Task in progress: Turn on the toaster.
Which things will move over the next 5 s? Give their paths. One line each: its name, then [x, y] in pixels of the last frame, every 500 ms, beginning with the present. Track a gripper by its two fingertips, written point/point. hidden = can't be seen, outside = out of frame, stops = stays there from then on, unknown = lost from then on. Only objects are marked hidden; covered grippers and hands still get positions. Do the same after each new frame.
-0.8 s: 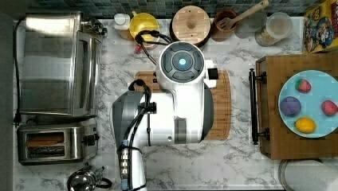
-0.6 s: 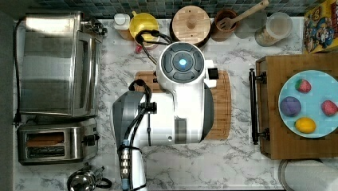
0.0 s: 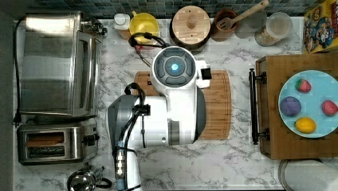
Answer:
gripper: [171, 89]/[167, 86] [152, 100]/[147, 98] [123, 111]/[118, 109] [96, 133]/[91, 133] [80, 146]/[75, 146] [90, 145]/[84, 145] [98, 144]/[93, 144] [94, 140]/[89, 140] [95, 139]/[91, 140] [96, 139]/[92, 139] [98, 137]/[93, 137]

